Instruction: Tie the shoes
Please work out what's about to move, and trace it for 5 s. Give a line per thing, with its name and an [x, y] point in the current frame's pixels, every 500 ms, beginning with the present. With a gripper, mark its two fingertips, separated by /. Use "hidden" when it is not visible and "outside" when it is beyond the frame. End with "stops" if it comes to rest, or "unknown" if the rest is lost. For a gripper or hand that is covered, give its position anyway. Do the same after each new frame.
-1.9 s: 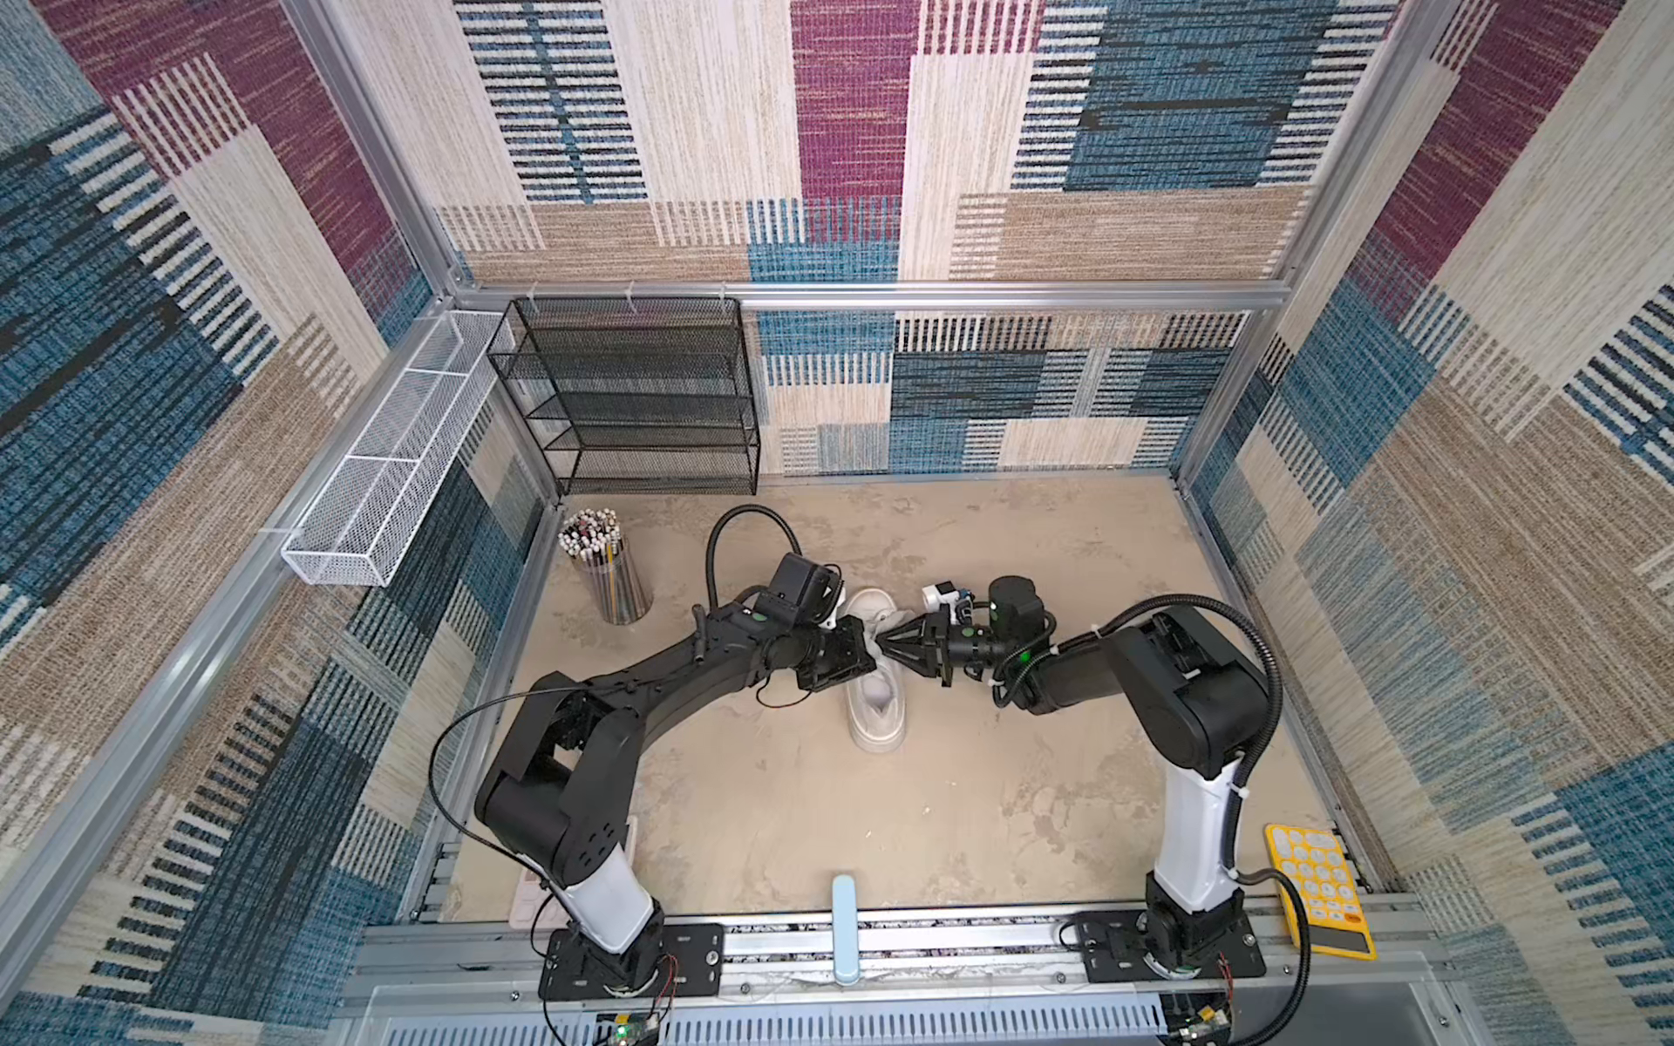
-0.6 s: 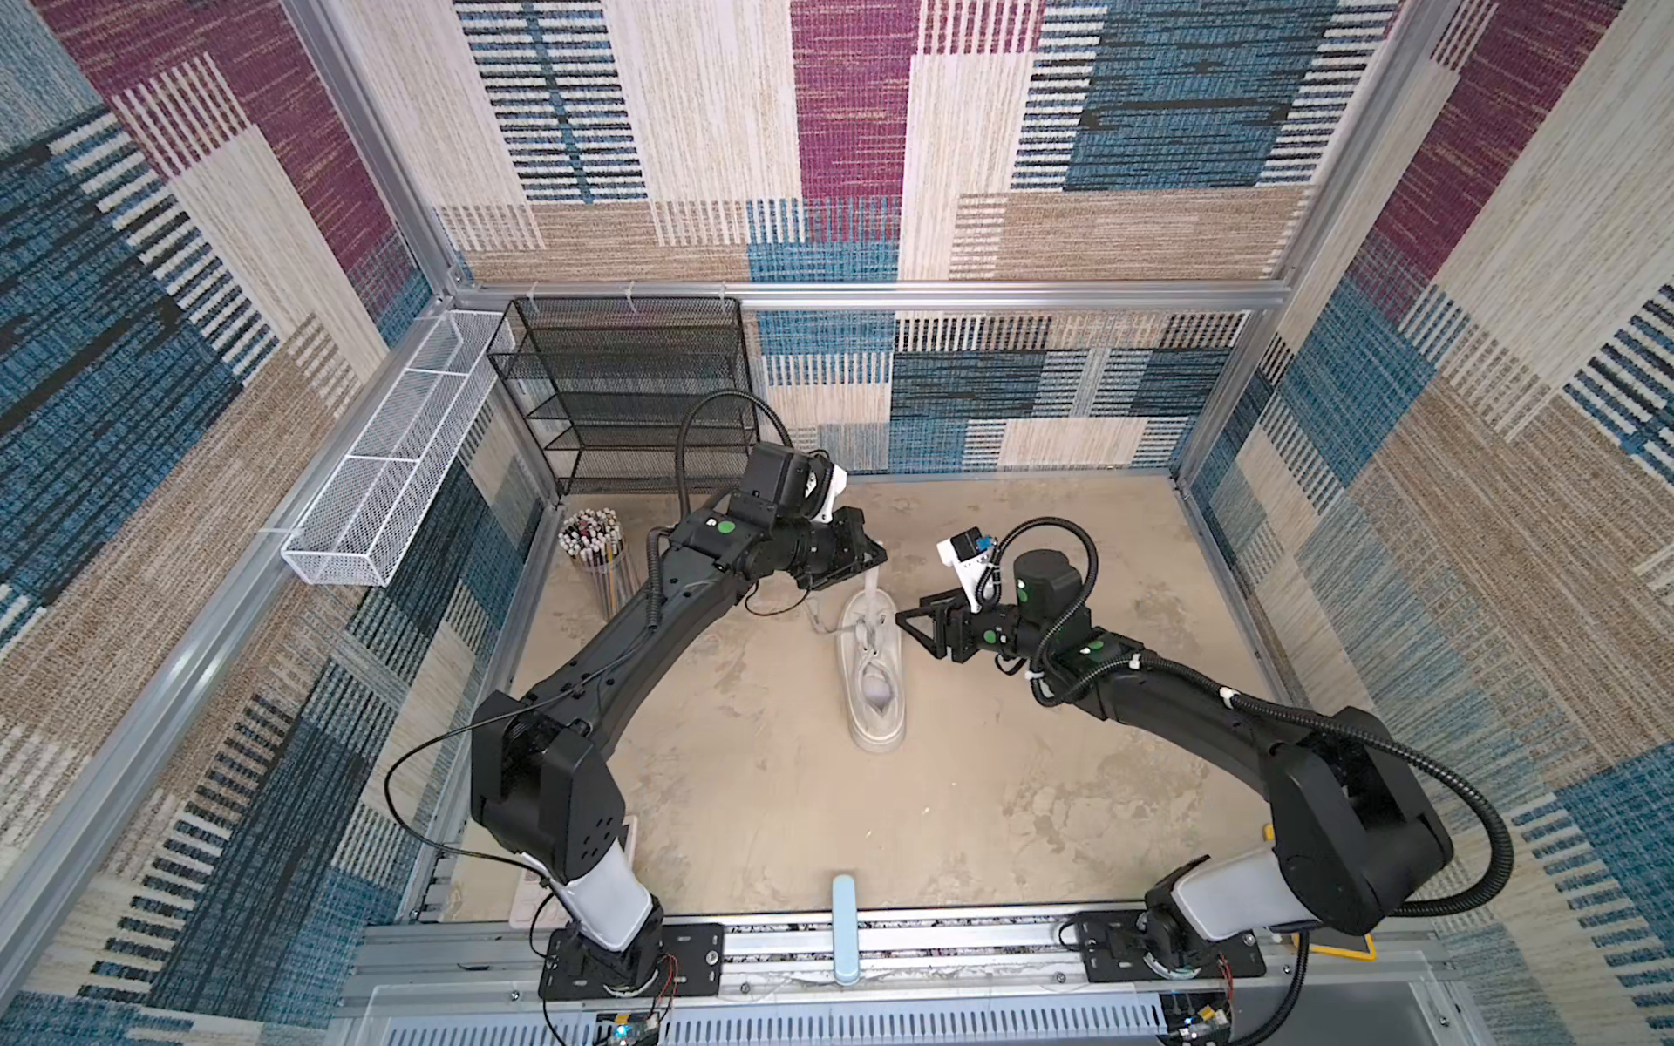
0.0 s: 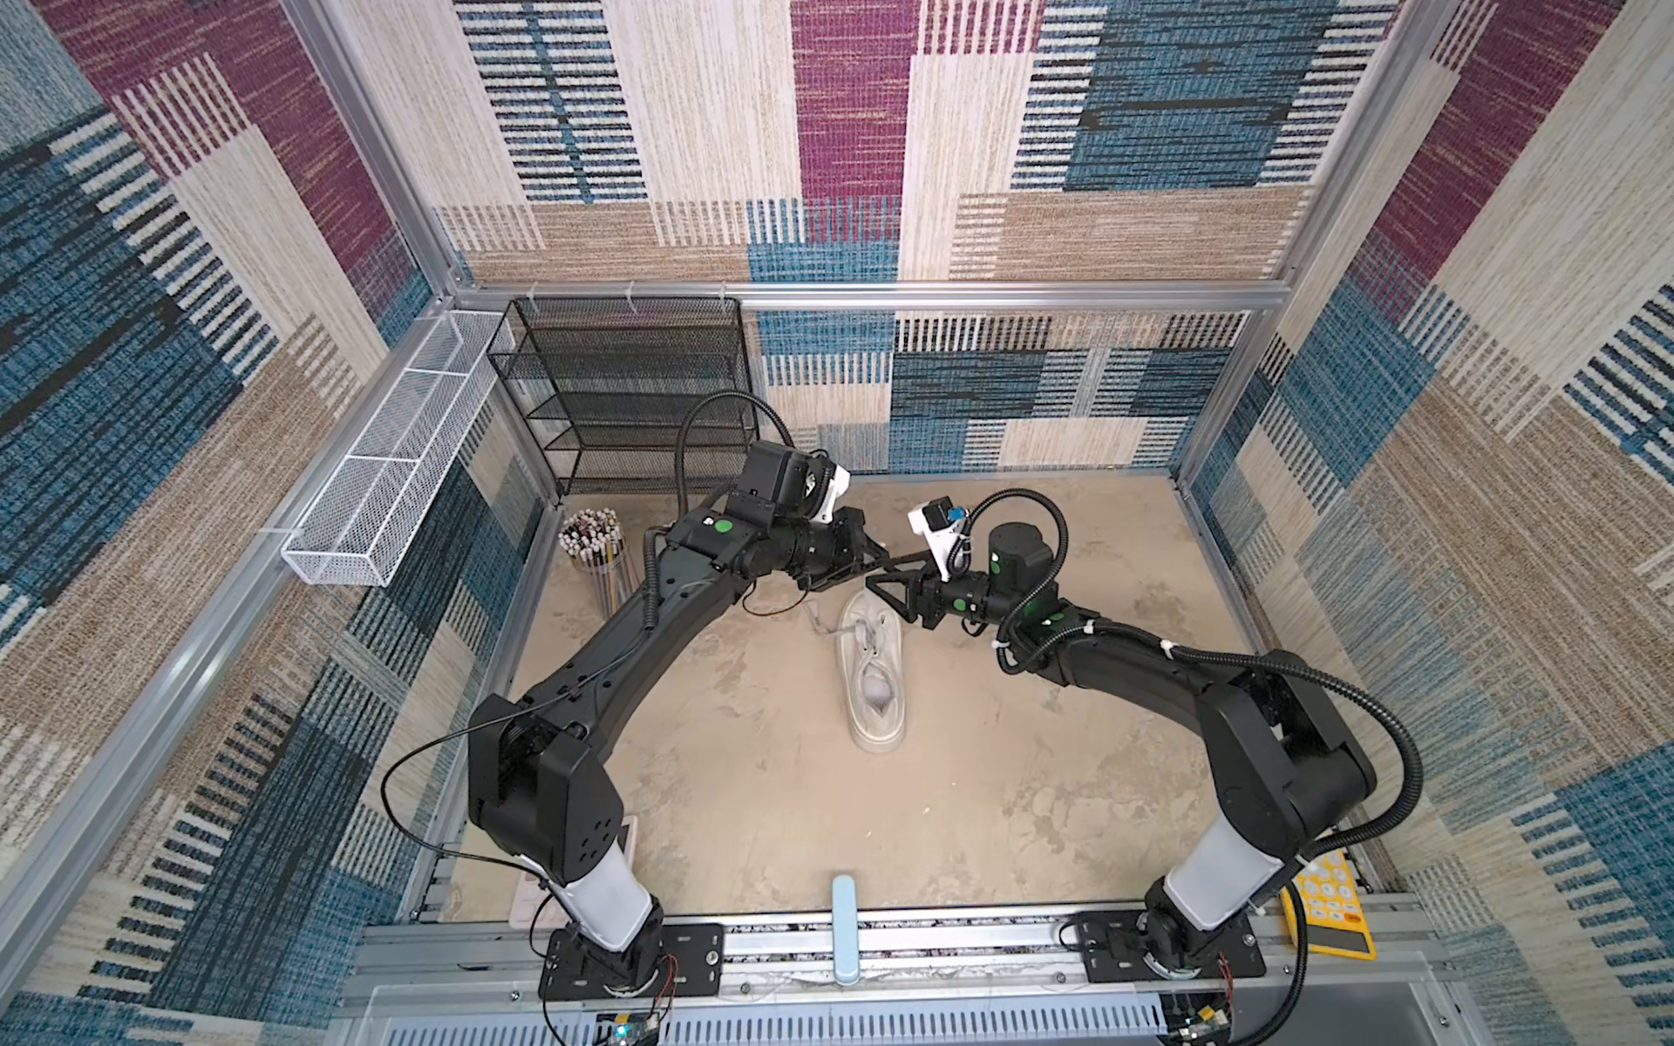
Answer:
robot's left gripper: [888, 558]/[888, 558] [881, 563]/[885, 560] [796, 593]/[821, 583] [794, 615]/[823, 612] [808, 630]/[832, 630] [809, 619]/[810, 619] [775, 612]/[776, 612] [757, 624]/[758, 624] [729, 632]/[731, 632] [735, 673]/[736, 673] [742, 656]/[743, 656]
robot's right gripper: [867, 581]/[883, 566] [863, 570]/[864, 570] [884, 591]/[884, 591] [889, 589]/[889, 588] [891, 589]/[892, 588] [908, 603]/[908, 603] [974, 621]/[974, 621] [1060, 667]/[1061, 667] [1084, 693]/[1084, 694] [1084, 703]/[1085, 703] [1082, 686]/[1083, 686]

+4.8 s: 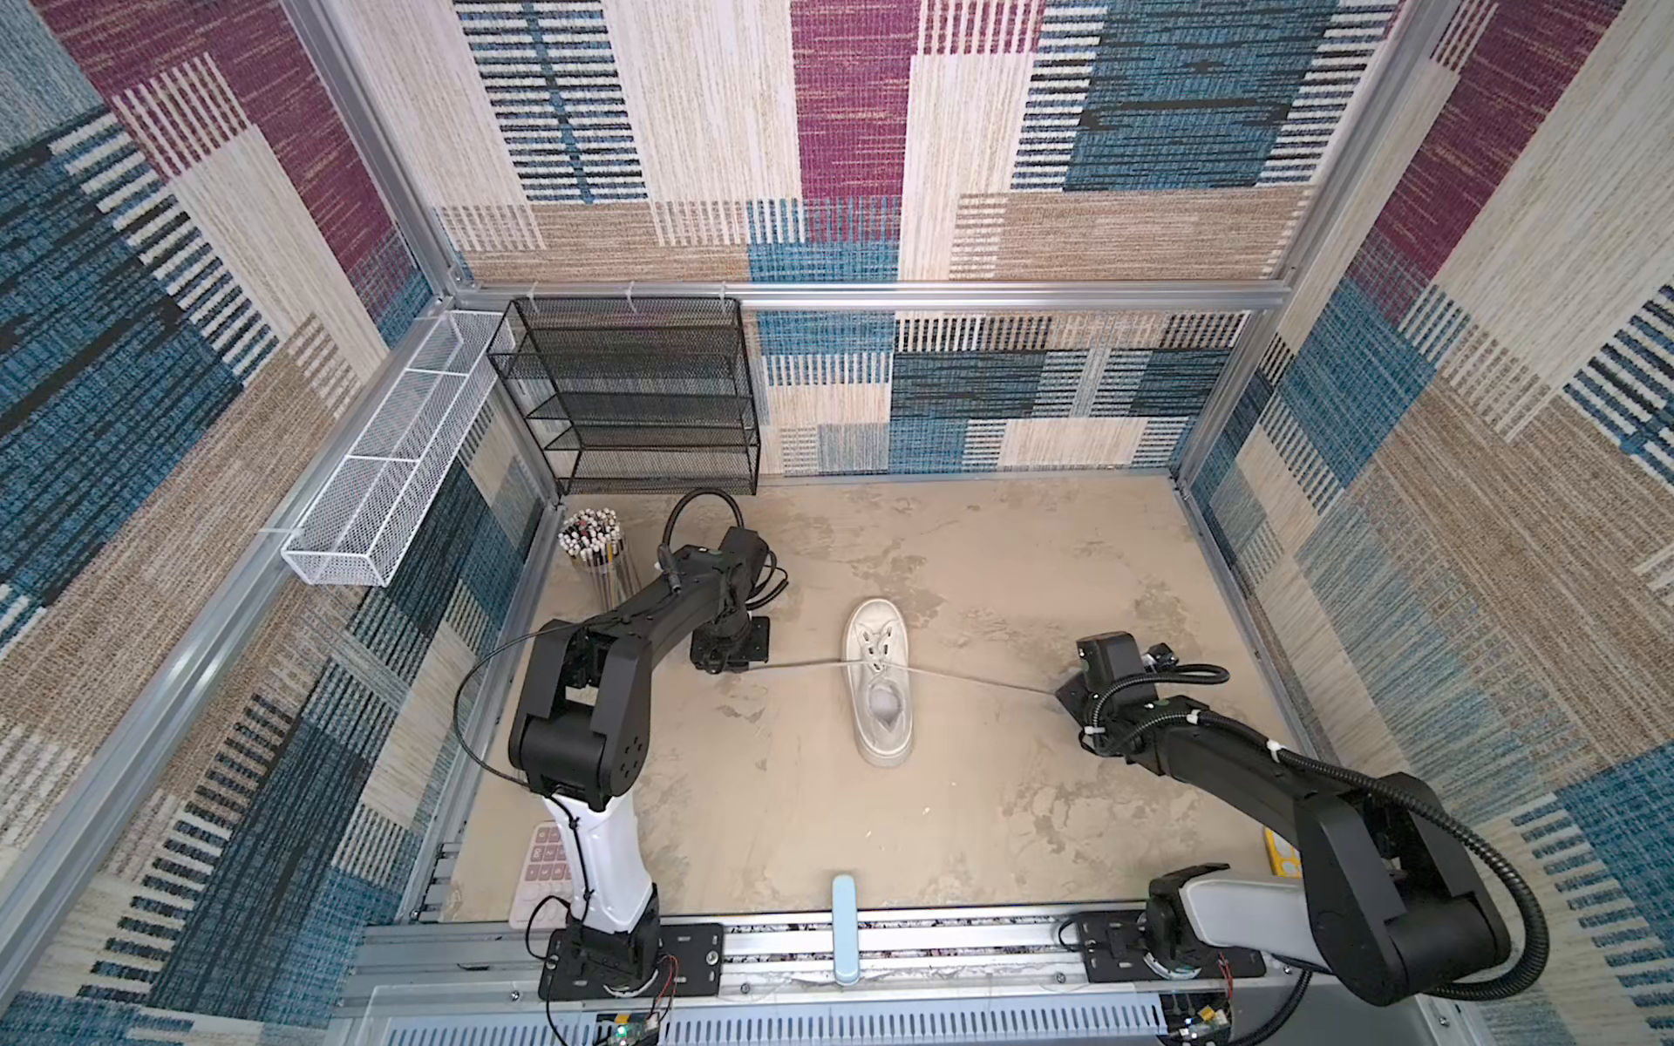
robot's left gripper: [738, 669]/[739, 669] [749, 650]/[751, 650] [763, 664]/[764, 664] [765, 691]/[767, 691] [766, 699]/[768, 698] [766, 699]/[767, 699] [725, 697]/[752, 690] [726, 681]/[757, 674] [809, 674]/[833, 668] [820, 674]/[839, 669] [830, 675]/[835, 674]
robot's right gripper: [1086, 699]/[1086, 700] [1044, 646]/[1045, 647] [920, 596]/[921, 596] [826, 583]/[826, 583] [782, 611]/[783, 611] [758, 608]/[798, 616] [820, 579]/[870, 591] [895, 579]/[945, 594] [923, 583]/[971, 598] [931, 585]/[978, 602] [937, 592]/[985, 609]

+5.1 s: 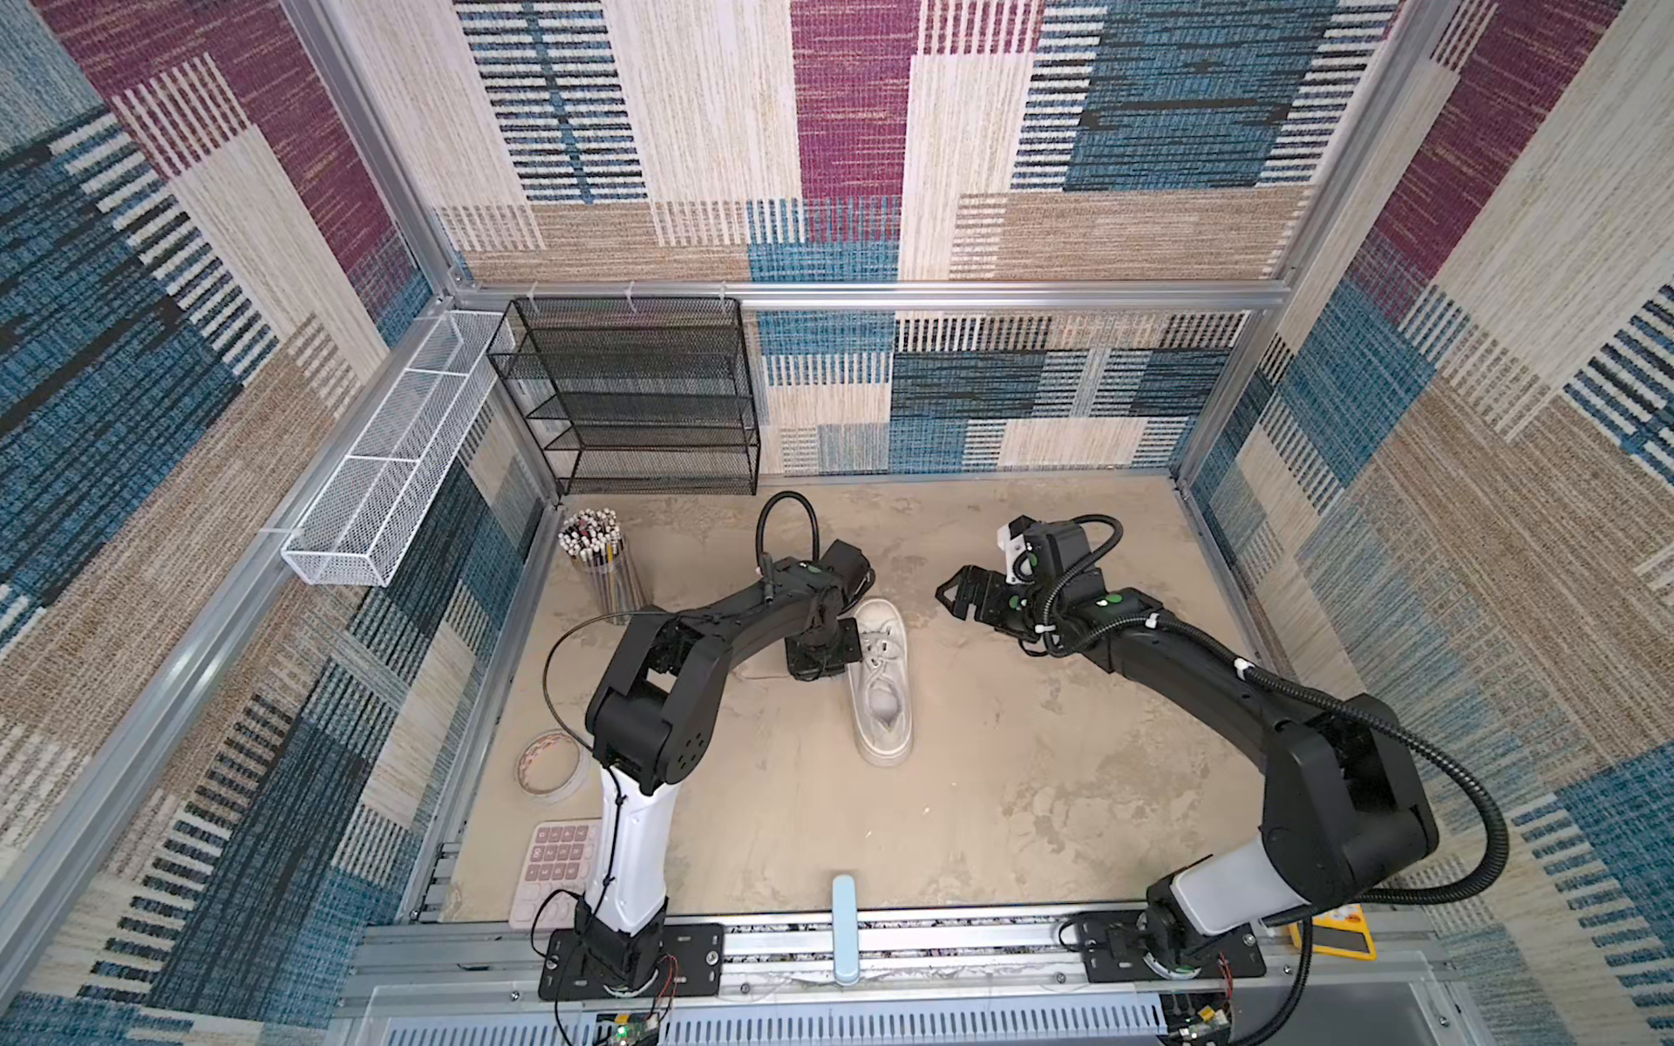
robot's left gripper: [833, 674]/[835, 673] [841, 652]/[842, 652] [874, 611]/[875, 611] [853, 610]/[854, 610] [843, 611]/[844, 611] [840, 613]/[841, 613] [837, 616]/[838, 616] [837, 621]/[838, 620] [859, 634]/[860, 634] [866, 649]/[878, 643] [841, 659]/[861, 650]
robot's right gripper: [938, 593]/[985, 610] [941, 606]/[988, 623] [942, 612]/[985, 628] [906, 641]/[934, 627] [869, 638]/[884, 622] [850, 635]/[862, 620] [843, 632]/[849, 624] [857, 628]/[857, 628] [884, 612]/[884, 611] stops

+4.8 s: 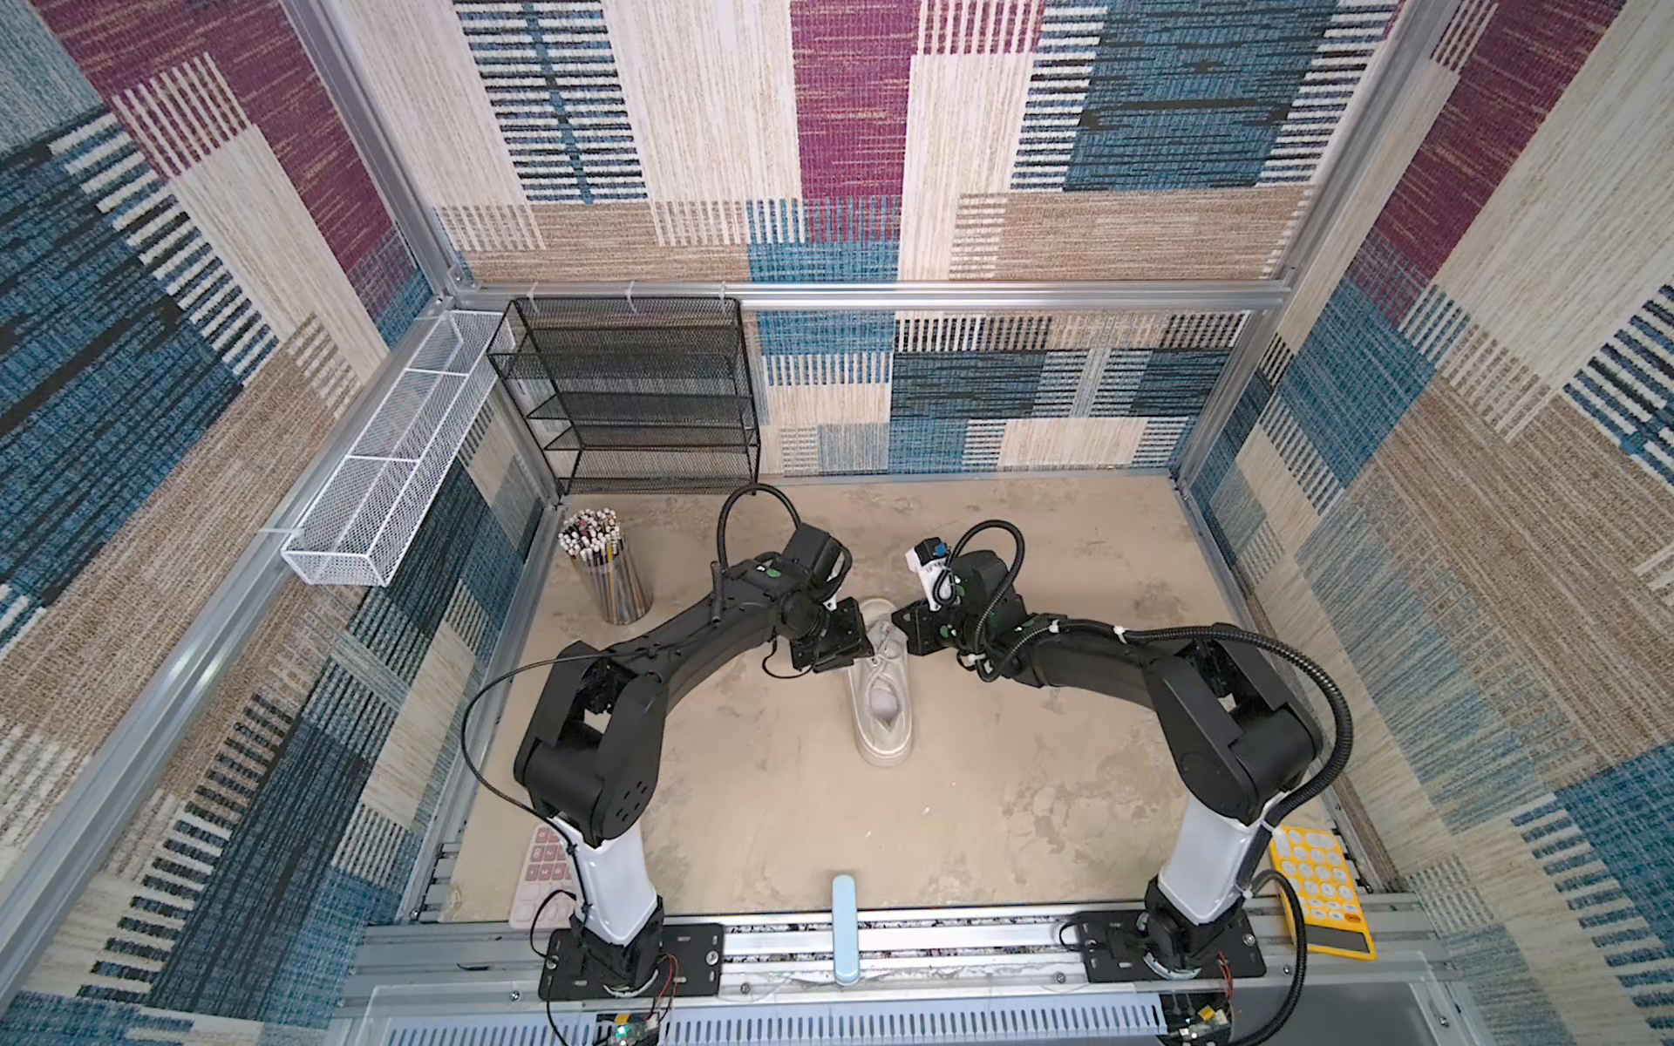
robot's left gripper: [852, 660]/[872, 652] [841, 625]/[860, 617] [846, 631]/[864, 624] [849, 629]/[865, 623] [854, 629]/[855, 629] [852, 614]/[852, 614] [862, 619]/[863, 618] [869, 627]/[870, 627] [872, 632]/[873, 632] [881, 638]/[882, 638] [889, 649]/[890, 649]
robot's right gripper: [895, 616]/[896, 616] [893, 619]/[893, 619] [891, 620]/[891, 620] [891, 622]/[891, 622] [891, 620]/[891, 620] [891, 621]/[893, 620] [891, 618]/[911, 616] [909, 637]/[925, 637] [901, 655]/[911, 658] [897, 652]/[898, 653] [898, 651]/[899, 651]

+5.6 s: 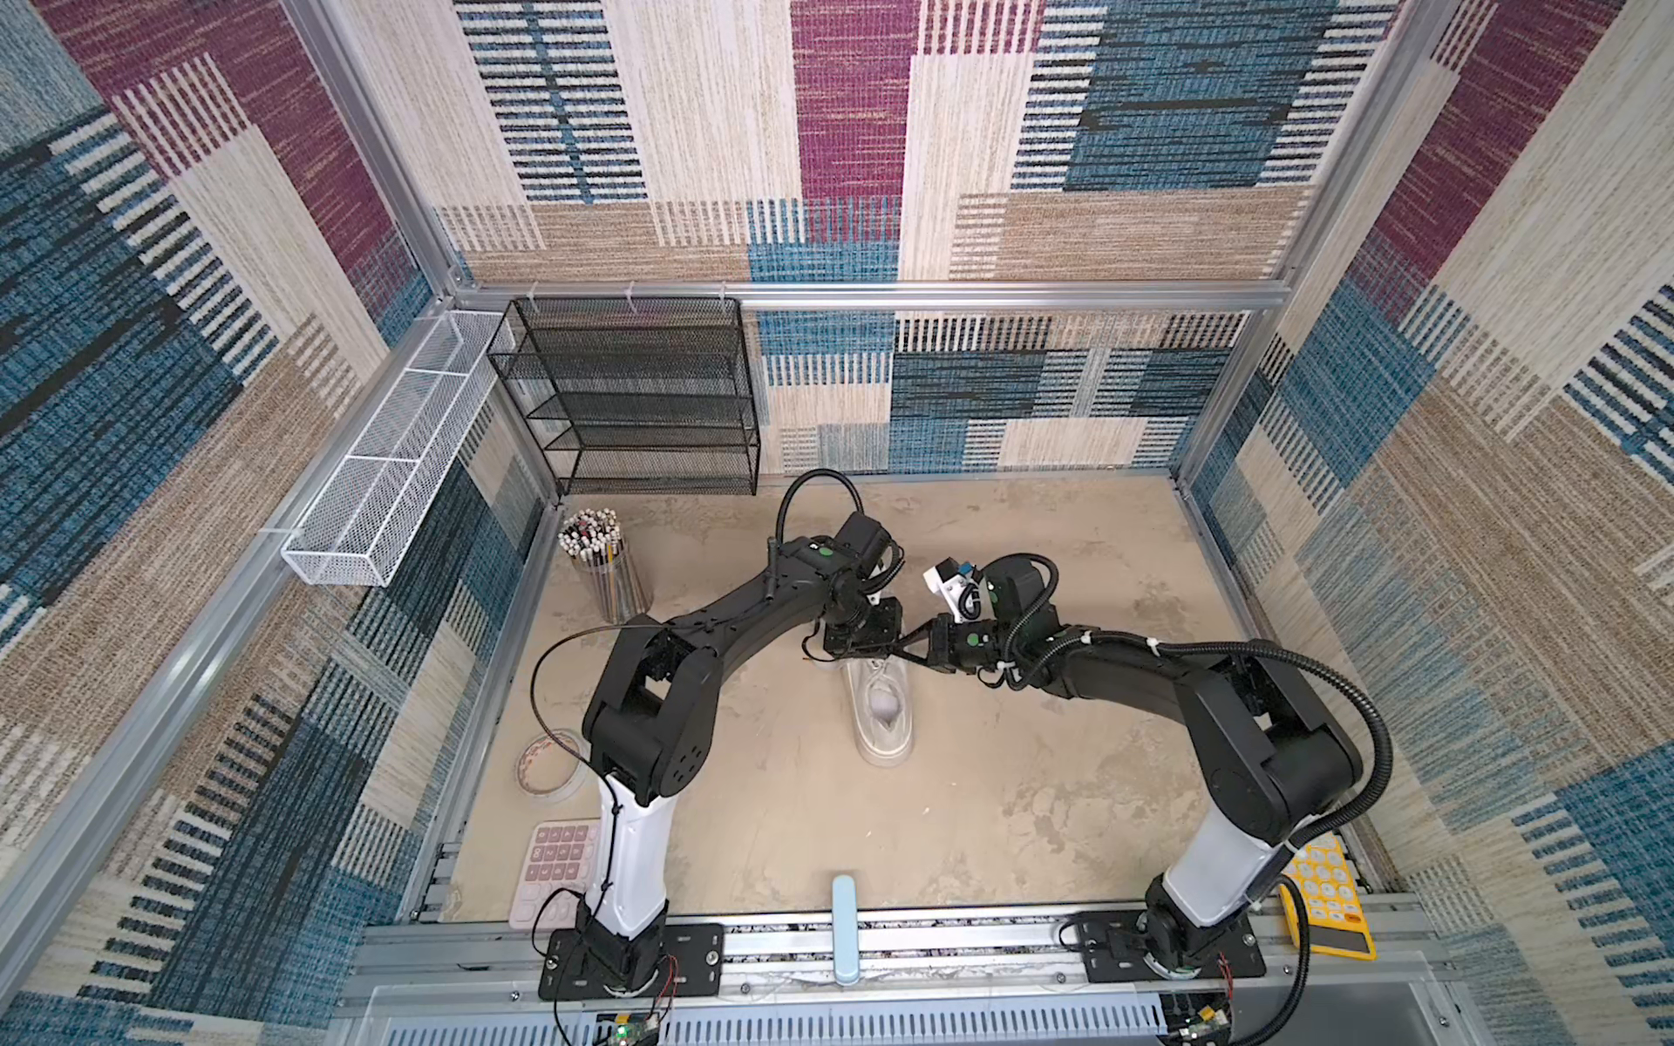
robot's right gripper: [893, 648]/[893, 648] [890, 642]/[897, 645] [910, 652]/[919, 655] [908, 677]/[909, 678] [896, 666]/[901, 669] stops

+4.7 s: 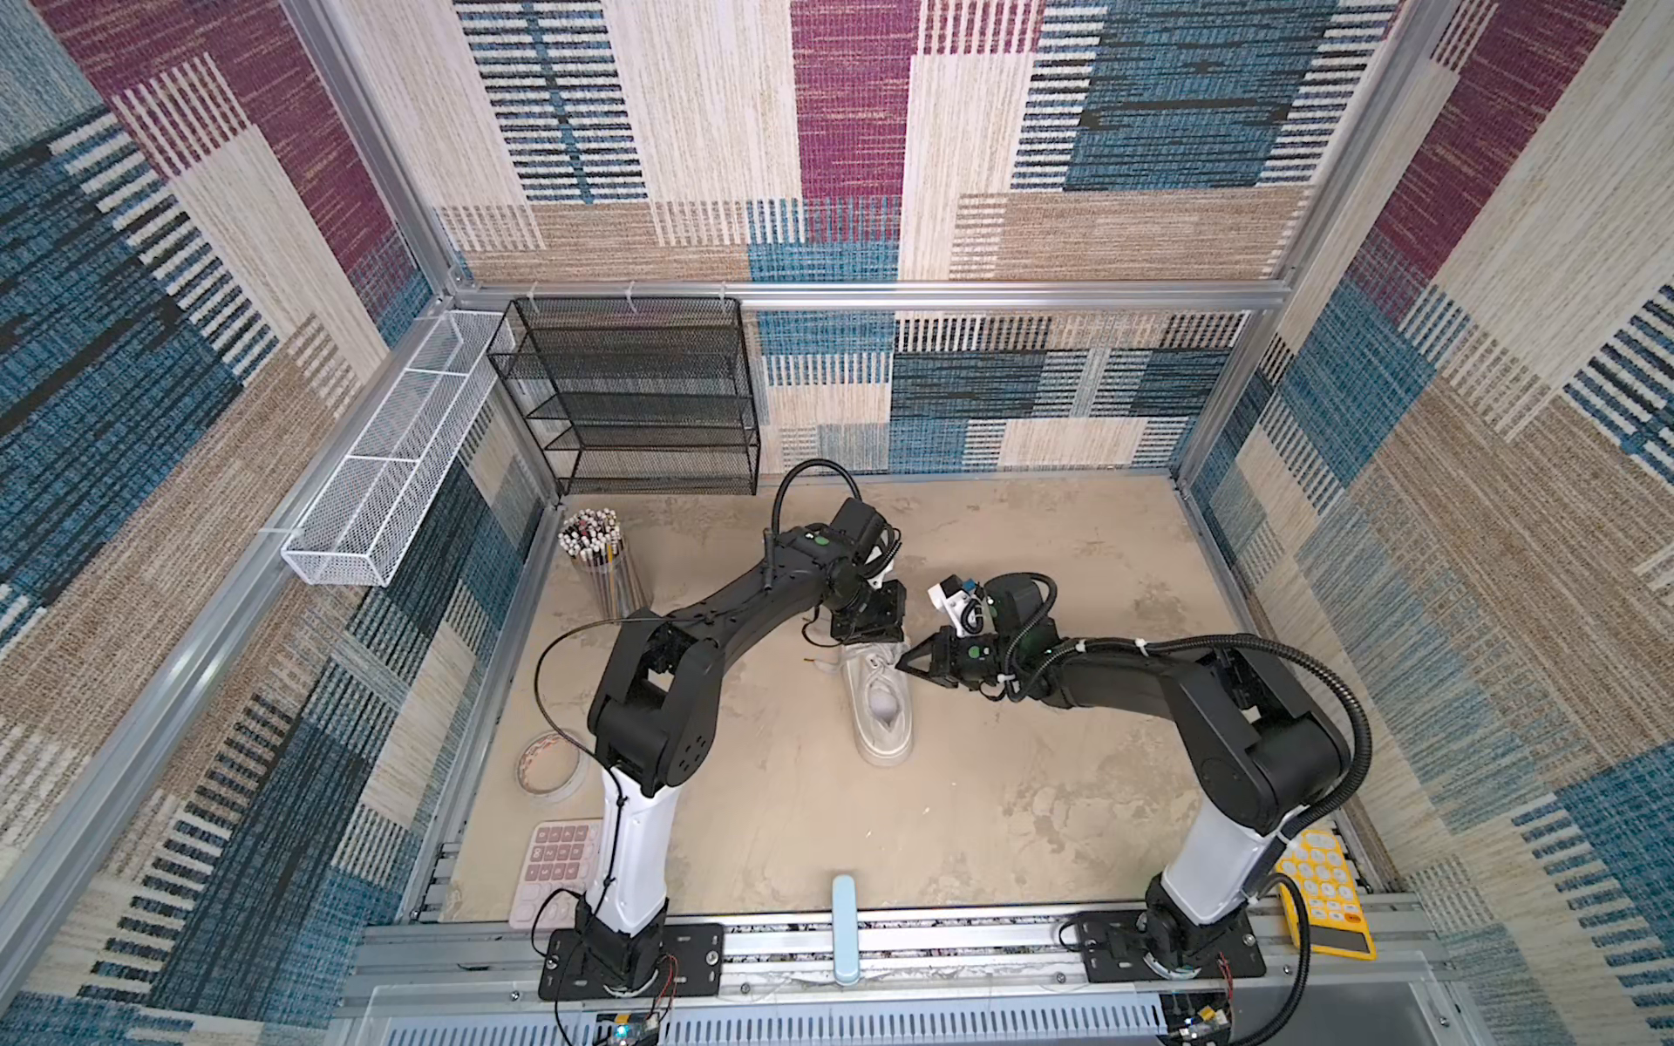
robot's left gripper: [901, 637]/[902, 637] [890, 631]/[891, 631] [872, 625]/[873, 625] [849, 615]/[850, 615] [833, 619]/[834, 619] [829, 626]/[829, 626] stops
robot's right gripper: [896, 664]/[896, 664] [899, 668]/[899, 668] [908, 675]/[909, 675] [920, 684]/[921, 684] [930, 682]/[930, 682] [941, 677]/[941, 677] [963, 685]/[964, 685] [907, 626]/[928, 634] [887, 641]/[913, 656] [882, 637]/[901, 654] [888, 635]/[899, 647]

